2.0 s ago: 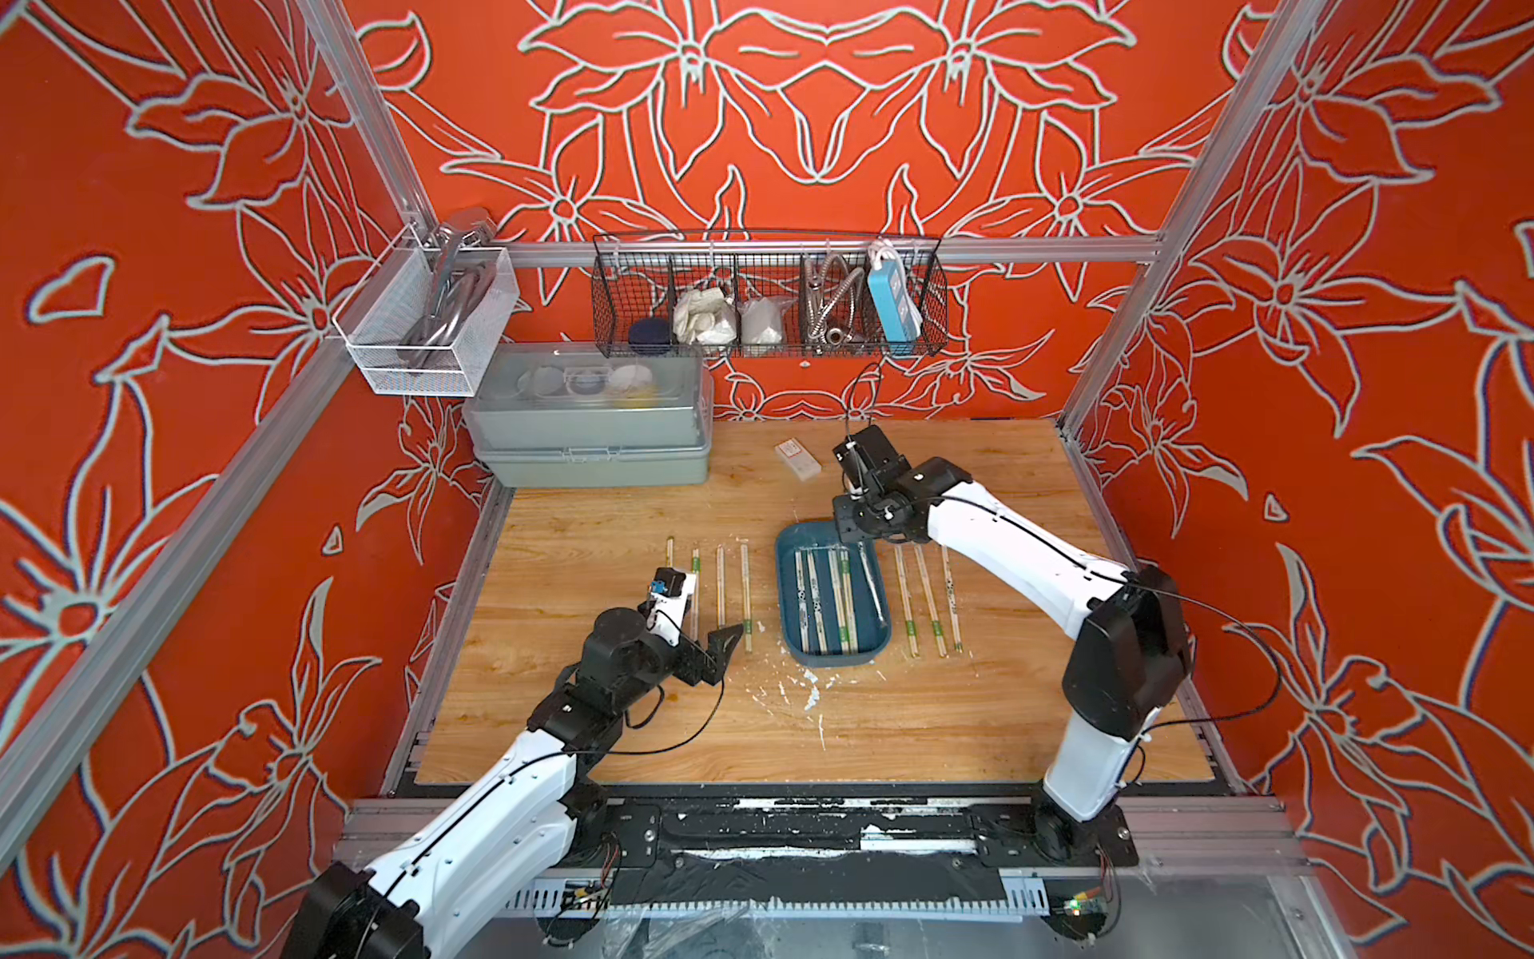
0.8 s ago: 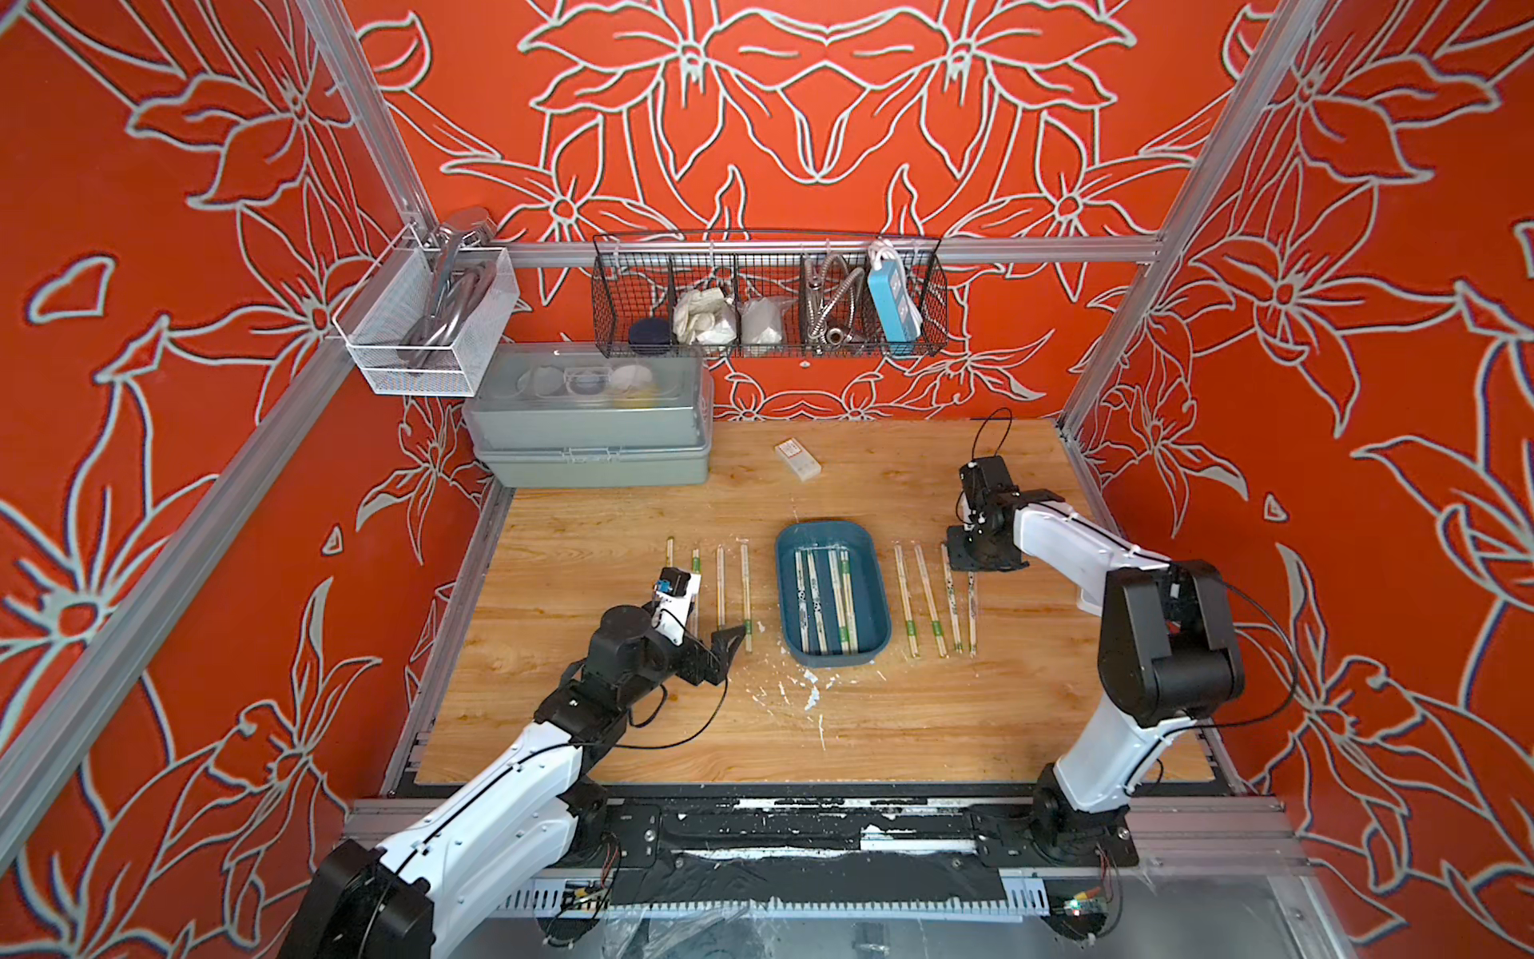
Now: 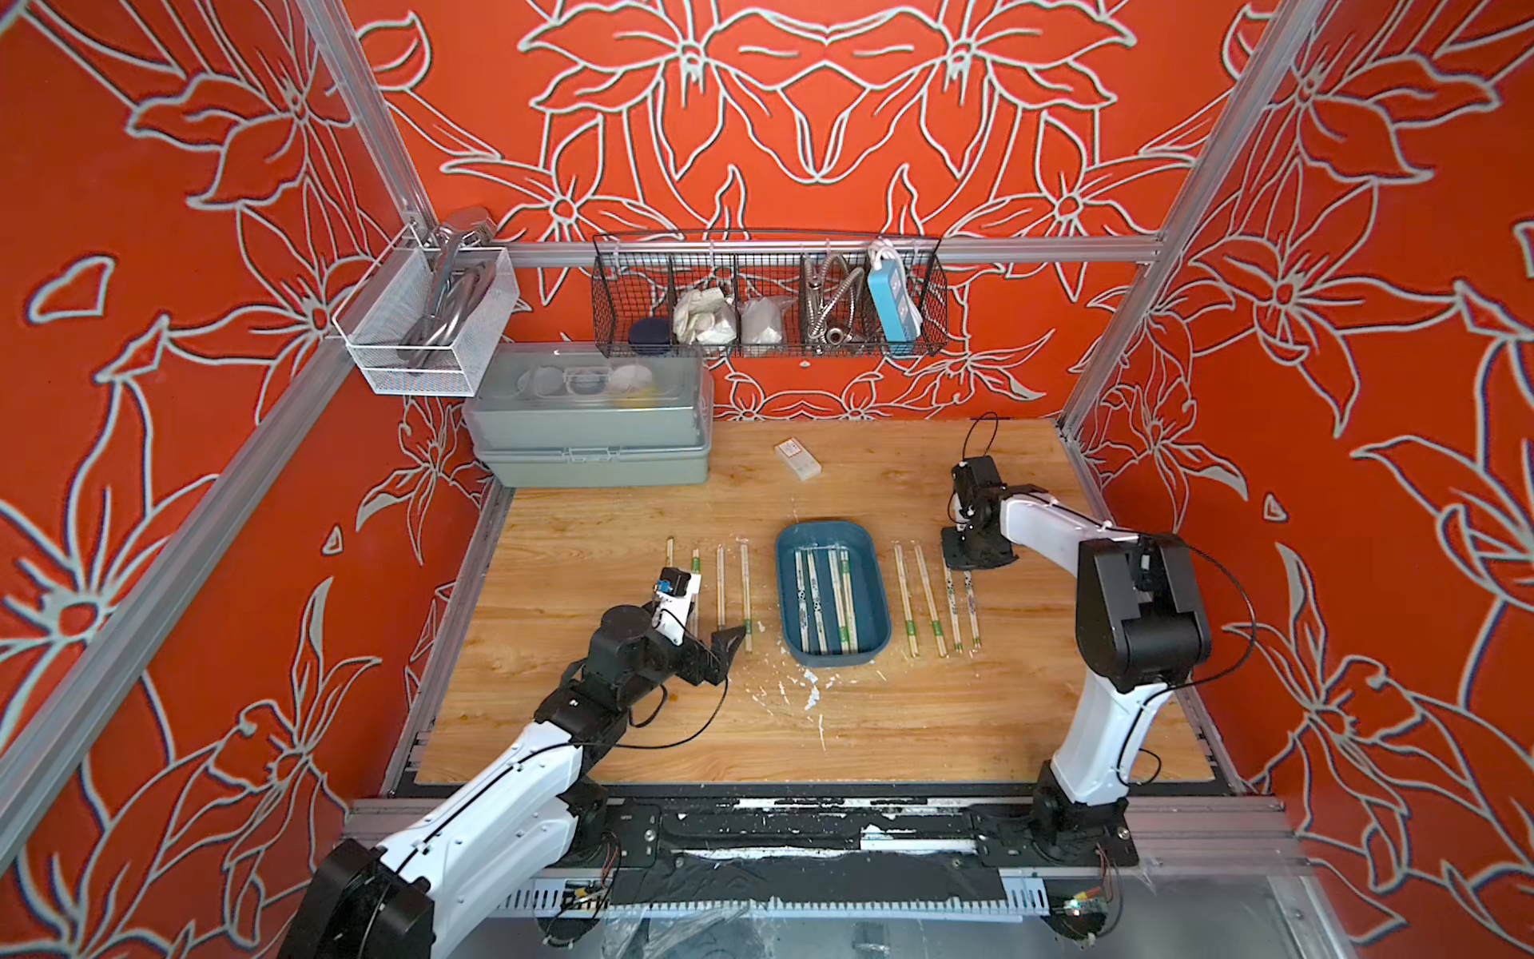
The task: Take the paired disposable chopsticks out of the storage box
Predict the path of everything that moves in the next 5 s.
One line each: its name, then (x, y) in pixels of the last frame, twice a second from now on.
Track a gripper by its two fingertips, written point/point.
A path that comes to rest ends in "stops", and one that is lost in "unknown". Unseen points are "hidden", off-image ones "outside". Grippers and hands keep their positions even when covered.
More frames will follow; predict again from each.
robot's left gripper: (696, 608)/(744, 631) (696, 609)/(745, 633) (689, 588)/(732, 596) (757, 563)/(795, 568) (811, 571)/(836, 575) (816, 580)/(836, 584) (803, 585)/(823, 590) (806, 587)/(826, 591) (812, 584)/(831, 588) stops
robot's right gripper: (961, 562)/(970, 562) (957, 551)/(978, 551) (955, 555)/(986, 557) (911, 586)/(942, 579) stops

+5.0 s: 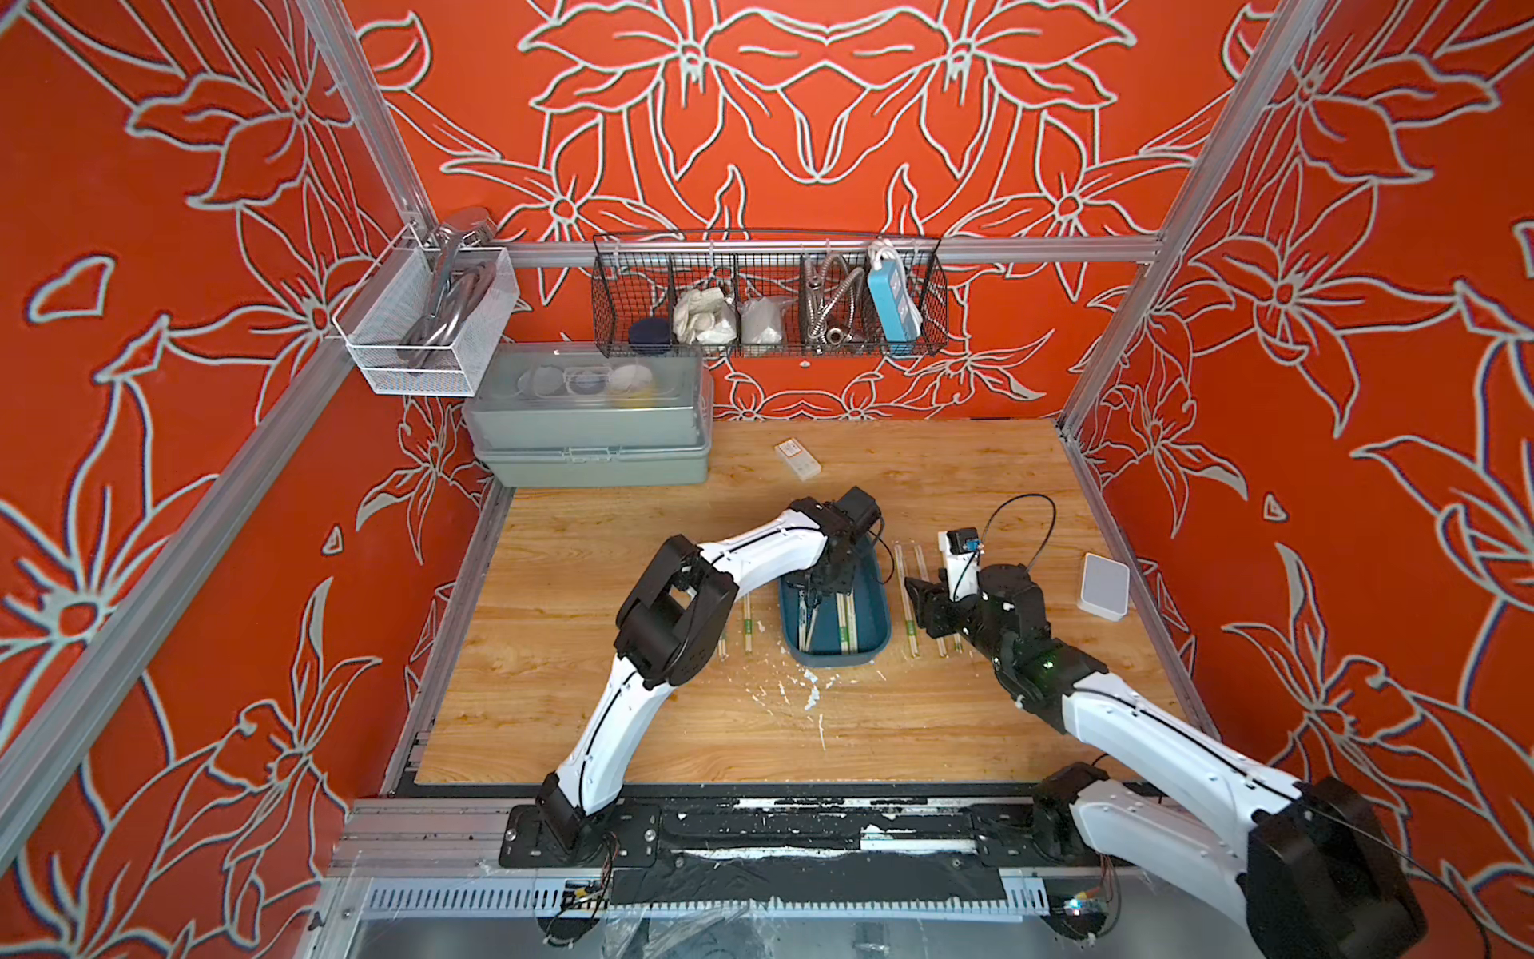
wrapped chopstick pair with dark print: (815, 599) (815, 599) (815, 597) (817, 590) (734, 595) (662, 599) (644, 598) stops
robot's left gripper: (819, 584)/(822, 585) (816, 585)/(819, 585) (819, 576)/(821, 576) (822, 561)/(825, 561) (755, 544)/(758, 544) (658, 566)/(660, 566) (641, 574)/(644, 574) (643, 577)/(645, 577) (641, 579)/(647, 579) (634, 578)/(653, 578) (636, 551)/(668, 547)
robot's right gripper: (905, 581)/(938, 573) (905, 581)/(937, 573) (905, 582)/(937, 574) (904, 583)/(938, 575) (898, 578)/(941, 565) (888, 582)/(931, 567) (880, 588)/(923, 570) (880, 589)/(922, 571) (880, 589)/(922, 571) (880, 589)/(922, 571) (871, 579)/(908, 565)

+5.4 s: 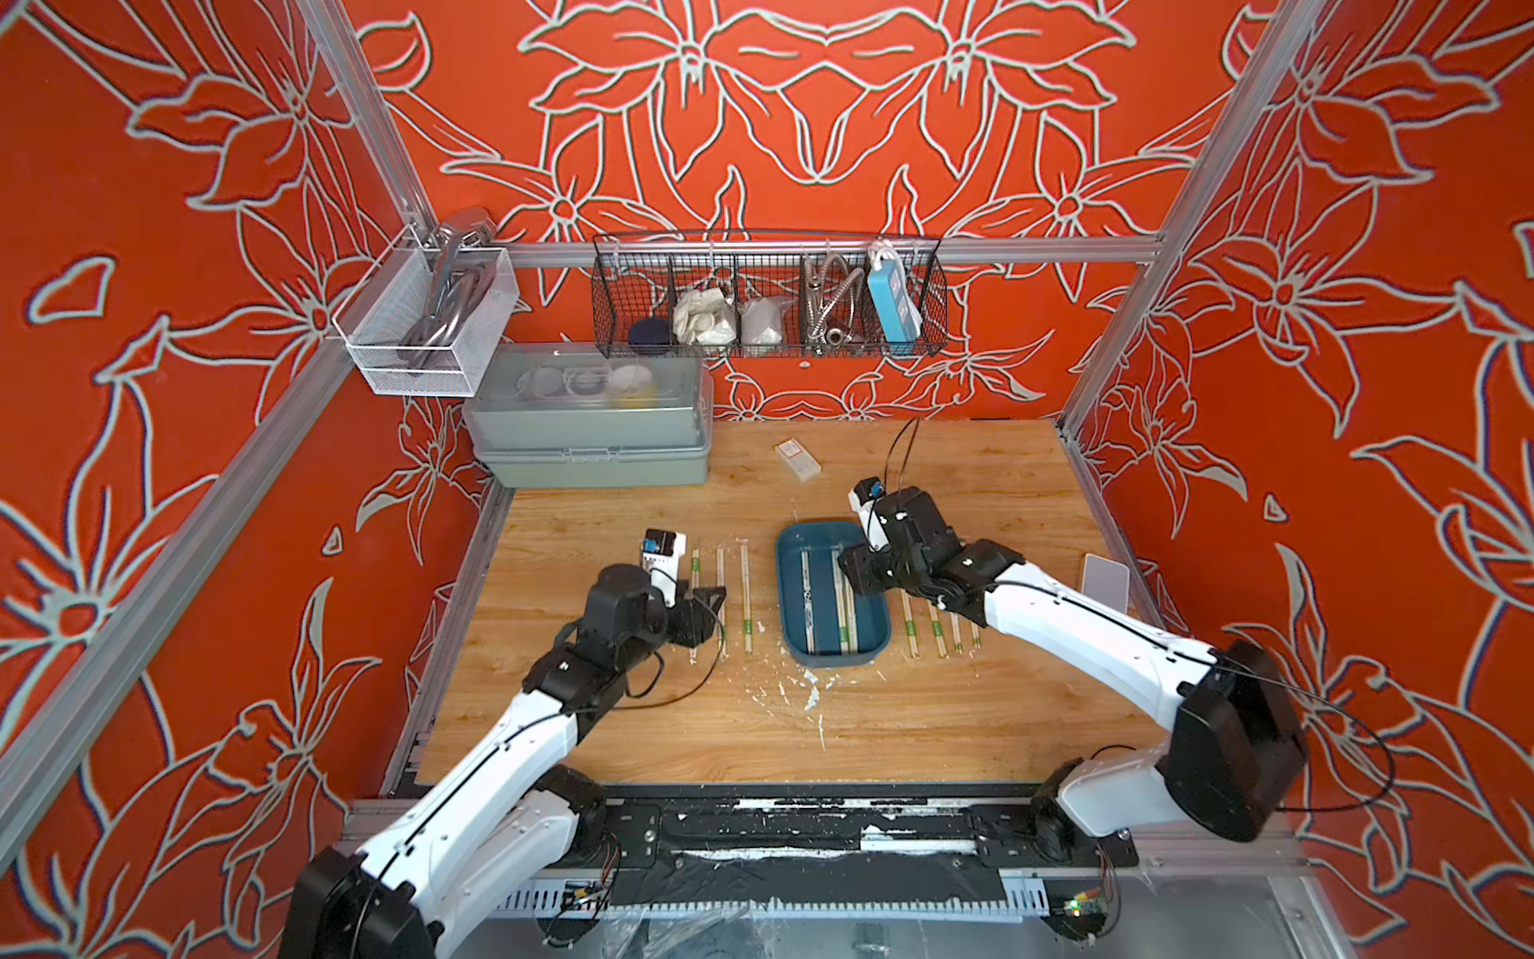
robot's left gripper: (688, 583)/(723, 590) (693, 608)/(728, 626) stops
robot's right gripper: (839, 561)/(866, 553) (830, 576)/(851, 569) (817, 582)/(841, 574) (815, 587)/(838, 580) (813, 585)/(831, 580) (813, 581)/(827, 579) (814, 576)/(819, 576) (820, 574)/(823, 574) (827, 566)/(830, 566) (843, 562)/(845, 562) (848, 556)/(850, 556)

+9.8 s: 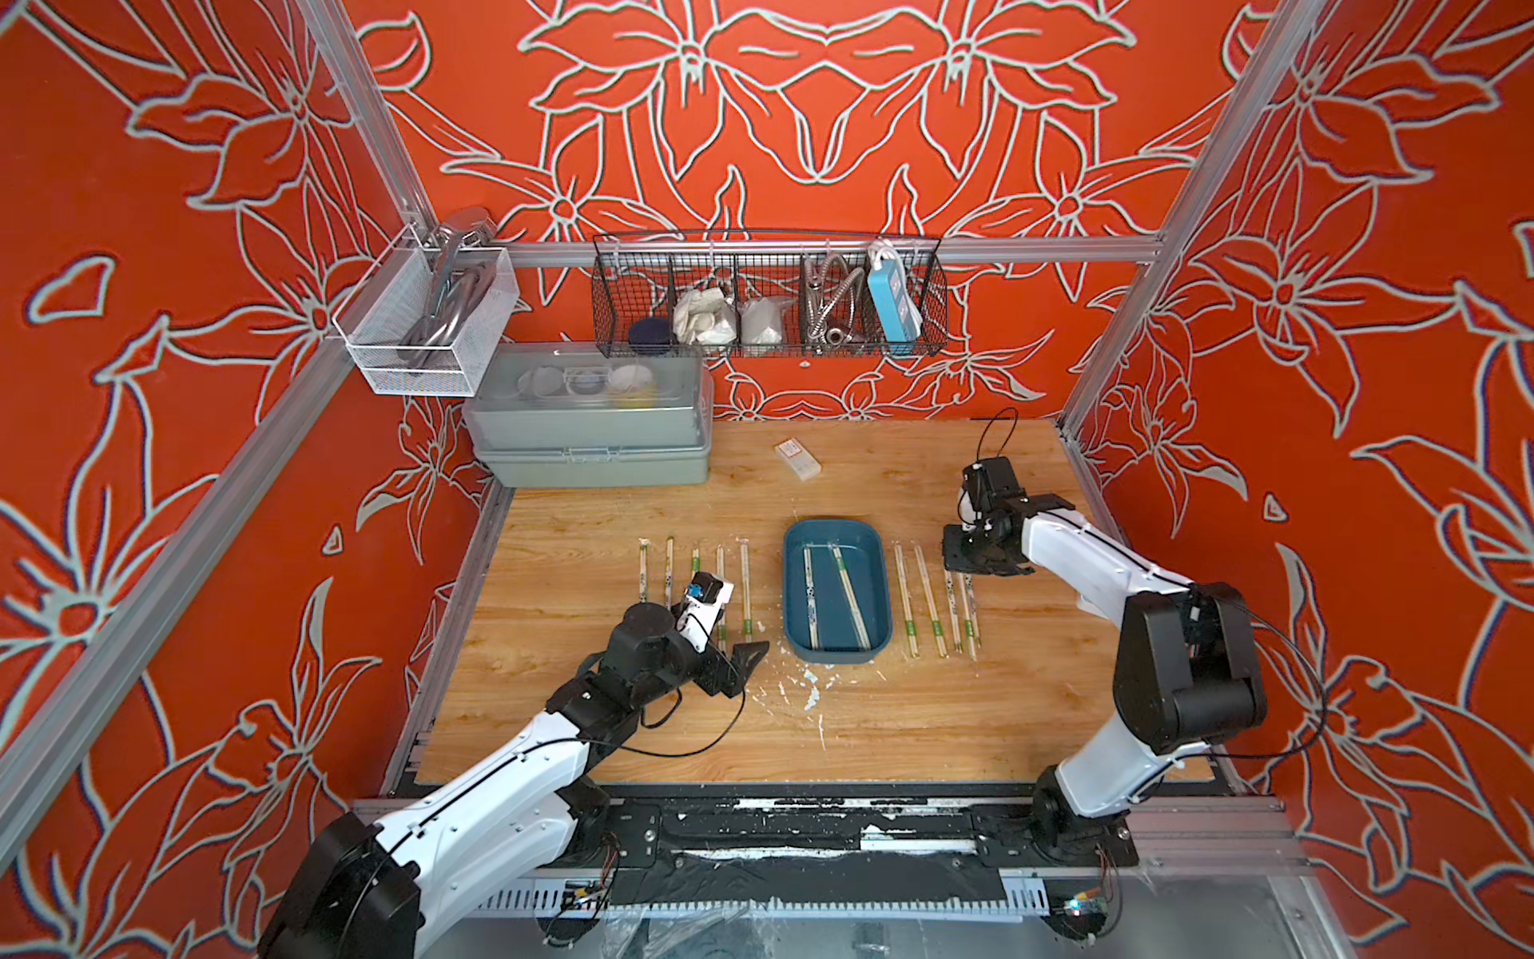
robot's left gripper: (725, 615)/(767, 647) (723, 610)/(765, 643) (722, 612)/(765, 643) (722, 612)/(765, 644) (718, 610)/(766, 643) (734, 568)/(771, 578) (804, 564)/(838, 570) (842, 573)/(867, 578) (836, 584)/(860, 589) (834, 586)/(849, 589) (838, 587)/(843, 588)
robot's right gripper: (956, 561)/(960, 561) (983, 561)/(987, 561) (986, 569)/(989, 569) (983, 566)/(991, 566) (978, 559)/(996, 560) (958, 544)/(985, 547) (936, 591)/(964, 589) (949, 579)/(979, 577) stops

